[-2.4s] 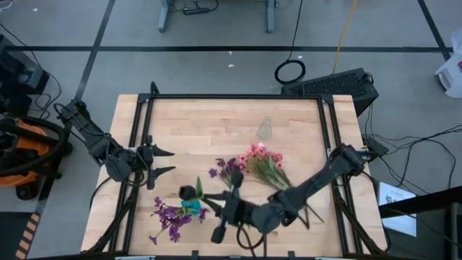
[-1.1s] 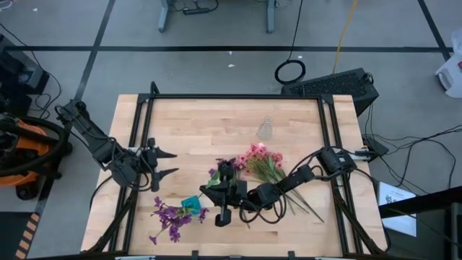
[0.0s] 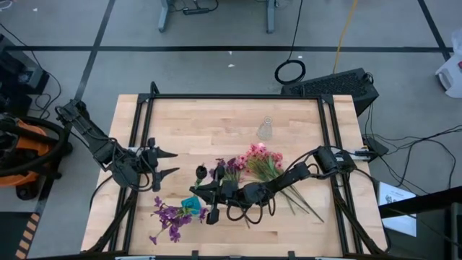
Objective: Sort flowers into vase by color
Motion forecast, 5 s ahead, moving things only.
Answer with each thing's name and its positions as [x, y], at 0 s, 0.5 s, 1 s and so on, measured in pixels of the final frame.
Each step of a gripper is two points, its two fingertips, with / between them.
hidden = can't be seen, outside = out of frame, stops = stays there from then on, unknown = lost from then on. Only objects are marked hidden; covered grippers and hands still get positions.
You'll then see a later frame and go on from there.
black tulip: [199, 181] [190, 185] [186, 184] stops
robot's left gripper: [178, 155]/[179, 168] [178, 155]/[179, 168] [178, 155]/[179, 168] [178, 155]/[179, 168] [178, 155]/[179, 168] [178, 155]/[179, 168] [179, 157]/[181, 169] [181, 161]/[183, 172] [185, 167]/[187, 178] [187, 170]/[189, 181] [187, 170]/[189, 181]
robot's right gripper: [190, 188]/[190, 188] [184, 191]/[184, 190] [183, 191]/[183, 190] [183, 192]/[183, 191] [183, 195]/[184, 191] [184, 199]/[186, 191] [186, 204]/[189, 192] [199, 204]/[202, 191] [230, 204]/[237, 194] [231, 194]/[241, 186] [229, 191]/[237, 184]

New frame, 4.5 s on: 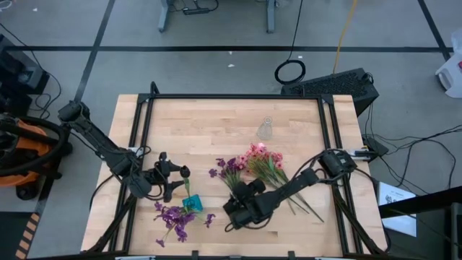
purple flower bunch: [230, 180] [230, 179] [227, 177] [225, 174] [226, 163] [212, 161] [194, 168] [200, 173] [202, 173] [190, 174] [180, 178]
robot's left gripper: [187, 170]/[189, 181] [187, 170]/[189, 181] [187, 170]/[189, 181] [187, 170]/[189, 181] [187, 168]/[188, 180] [178, 160]/[176, 173] [171, 164]/[165, 178] [170, 176]/[163, 192] [175, 183]/[170, 200] [195, 180]/[193, 198] [207, 177]/[206, 194]
robot's right gripper: [231, 194]/[241, 186] [229, 191]/[237, 184] [233, 186]/[234, 185] [231, 185]/[231, 185] [237, 173]/[237, 173] [223, 174]/[223, 174] [203, 180]/[203, 179] [196, 183]/[197, 182] [202, 181]/[202, 180] [193, 183]/[193, 182] [189, 184]/[189, 183]

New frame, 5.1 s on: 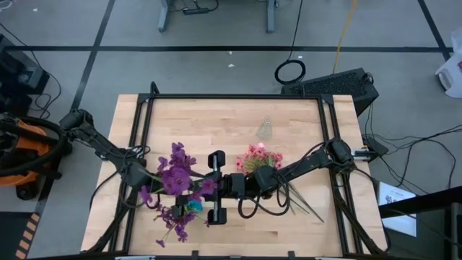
purple flower bunch: [178, 178] [175, 181] [167, 187] [144, 187] [137, 191] [145, 195] [154, 191] [163, 189] [168, 190] [177, 208] [189, 194]
robot's left gripper: [209, 178]/[208, 194] [210, 182]/[209, 189] [202, 195]/[202, 196] [184, 195]/[184, 197] [176, 202]/[175, 203] [178, 205]/[178, 206] [182, 201]/[181, 202] [184, 199]/[183, 200] [186, 196]/[185, 198] [173, 196]/[166, 212] [173, 191]/[167, 208]
robot's right gripper: [188, 185]/[188, 184] [186, 188]/[186, 187] [188, 196]/[189, 192] [195, 199]/[201, 180] [185, 196]/[192, 173] [175, 200]/[176, 176] [172, 210]/[172, 186] [169, 202]/[170, 186] [170, 192]/[170, 191] [181, 210]/[181, 210] [189, 193]/[189, 193]

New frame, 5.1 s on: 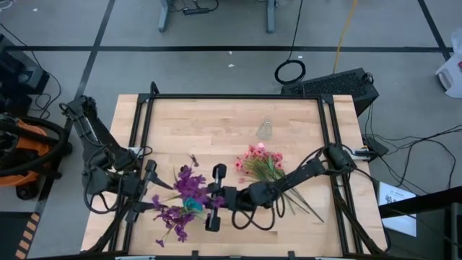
black tulip: [187, 181] [187, 181] [187, 181] [185, 181] [183, 181] [182, 181] [181, 184] stops
purple flower bunch: [179, 218] [179, 218] [179, 218] [177, 217] [185, 220] [189, 221] stops
robot's left gripper: [173, 190]/[168, 207] [174, 184]/[170, 201] [175, 179]/[172, 196] [178, 177]/[176, 193] [179, 177]/[177, 194] [179, 177]/[177, 194] [177, 180]/[175, 197] [169, 190]/[164, 207] [164, 195]/[159, 211] [166, 180]/[164, 196] [171, 159]/[174, 172]
robot's right gripper: [188, 193]/[188, 193] [194, 191]/[194, 191] [193, 191]/[193, 191] [190, 192]/[190, 191] [189, 193]/[189, 193] [188, 196]/[189, 192] [189, 202]/[190, 194] [192, 204]/[194, 192] [203, 206]/[206, 190] [244, 201]/[247, 188] [268, 199]/[270, 188]

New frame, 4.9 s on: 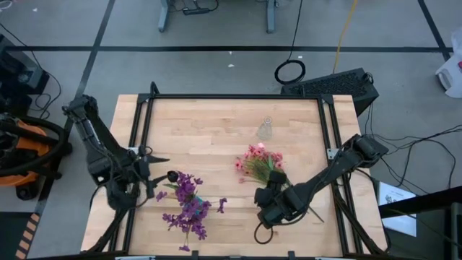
pink blossom bunch: [265, 168] [265, 168] [265, 166] [257, 170] [250, 165] [248, 139] [249, 112] [245, 95] [244, 94] [244, 95] [241, 91]
robot's left gripper: [170, 160]/[172, 174] [176, 156]/[181, 168] [178, 151]/[183, 162] [178, 150]/[183, 161] [179, 155]/[183, 167] [181, 144]/[186, 156] [194, 129]/[197, 142] [205, 114]/[207, 128] [225, 115]/[226, 129] [234, 115]/[235, 125] [235, 119]/[235, 120]
robot's right gripper: [263, 200]/[265, 188] [264, 190]/[267, 181] [266, 182]/[268, 177] [259, 185]/[259, 184] [256, 183]/[256, 183] [251, 154]/[251, 154] [243, 126]/[243, 126] [230, 110]/[230, 110] [232, 107]/[232, 107] stops

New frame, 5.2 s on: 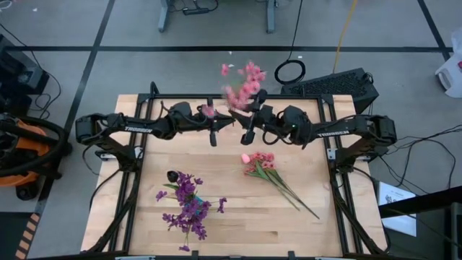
pink blossom bunch: [240, 89] [241, 79] [240, 81] [241, 82] [241, 82] [239, 82] [242, 86] [244, 85] [244, 87] [245, 89] [264, 79]
robot's left gripper: [235, 119]/[235, 120] [233, 117]/[233, 118] [234, 119]/[234, 119] [236, 122]/[236, 123] [238, 121]/[238, 122] [238, 119]/[238, 120] [237, 117]/[237, 118] [237, 117]/[237, 118] [237, 116]/[237, 117] [236, 116]/[238, 122] [235, 115]/[238, 128]
robot's right gripper: [229, 109]/[230, 105] [242, 121]/[247, 110] [241, 120]/[245, 110] [242, 113]/[247, 100] [239, 109]/[243, 96] [220, 108]/[225, 96] [227, 101]/[232, 94] [227, 101]/[232, 94] [230, 99]/[233, 94] [234, 99]/[235, 99] [257, 95]/[257, 95]

